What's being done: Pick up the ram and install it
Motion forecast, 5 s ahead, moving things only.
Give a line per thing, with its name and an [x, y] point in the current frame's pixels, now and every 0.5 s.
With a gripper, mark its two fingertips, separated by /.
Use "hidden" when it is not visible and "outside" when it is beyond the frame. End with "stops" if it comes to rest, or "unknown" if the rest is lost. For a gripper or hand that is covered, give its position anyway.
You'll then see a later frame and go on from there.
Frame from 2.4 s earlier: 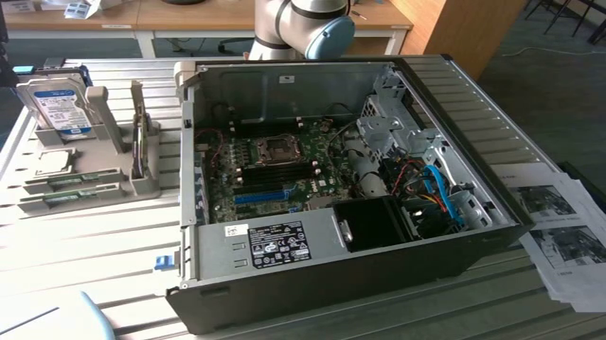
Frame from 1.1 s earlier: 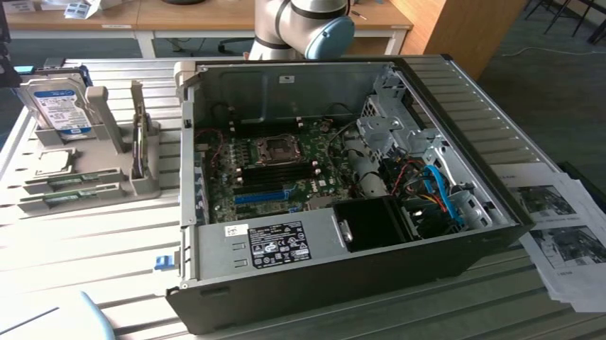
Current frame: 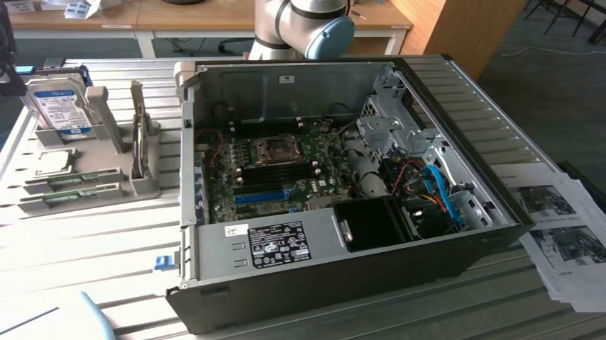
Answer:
black two-finger gripper: [14, 94]/[21, 85] [16, 98]/[23, 88] [18, 100]/[25, 90] [18, 100]/[25, 90] [18, 101]/[24, 90] [17, 102]/[23, 91] [15, 105]/[22, 94] [13, 109]/[21, 97] [11, 112]/[20, 100] stops

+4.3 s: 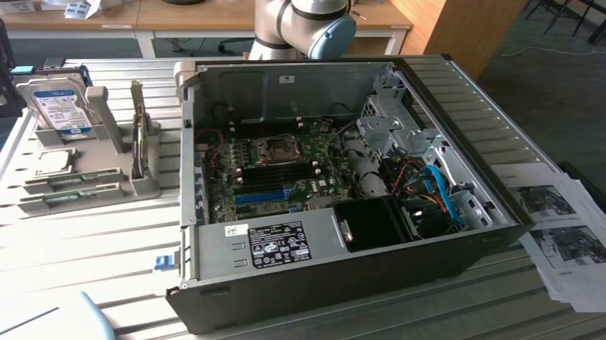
black two-finger gripper: [10, 114]/[19, 102] [10, 115]/[19, 102] [10, 115]/[19, 103] [10, 116]/[19, 104] [11, 118]/[19, 106] [13, 122]/[22, 109] [16, 127]/[25, 113] [20, 132]/[28, 118] [23, 137]/[32, 123] [27, 142]/[35, 127] [31, 146]/[38, 132]

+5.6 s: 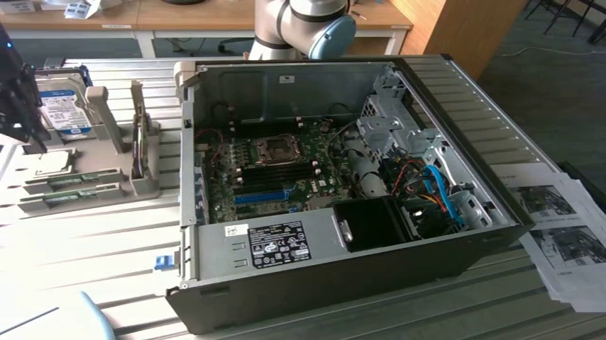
black two-finger gripper: [35, 152]/[42, 137] [38, 154]/[44, 139] [40, 156]/[46, 142] [43, 158]/[49, 144] [45, 161]/[51, 146] [48, 161]/[54, 147] [51, 161]/[57, 147] stops

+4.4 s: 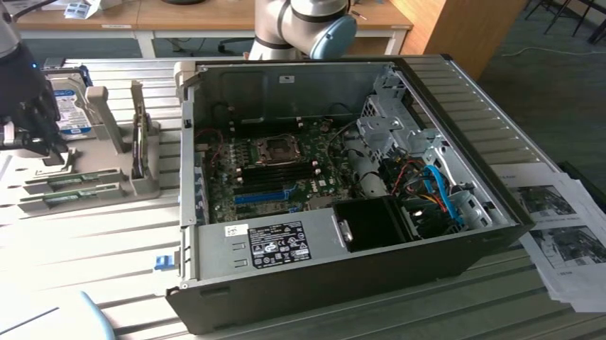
black two-finger gripper: [53, 163]/[59, 149] [53, 165]/[58, 151] [52, 166]/[58, 152] [52, 168]/[58, 154] [54, 170]/[60, 156] [57, 173]/[62, 160] [60, 176]/[65, 163] [62, 180]/[67, 167] stops

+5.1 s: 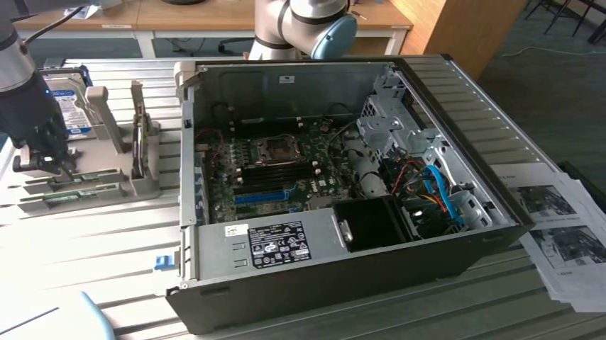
black two-finger gripper: [63, 180]/[68, 168] [65, 183]/[70, 170] [67, 185]/[72, 172] [69, 187]/[73, 174] [70, 188]/[74, 176] [71, 190]/[75, 178] [73, 190]/[77, 178] [75, 190]/[79, 178] stops

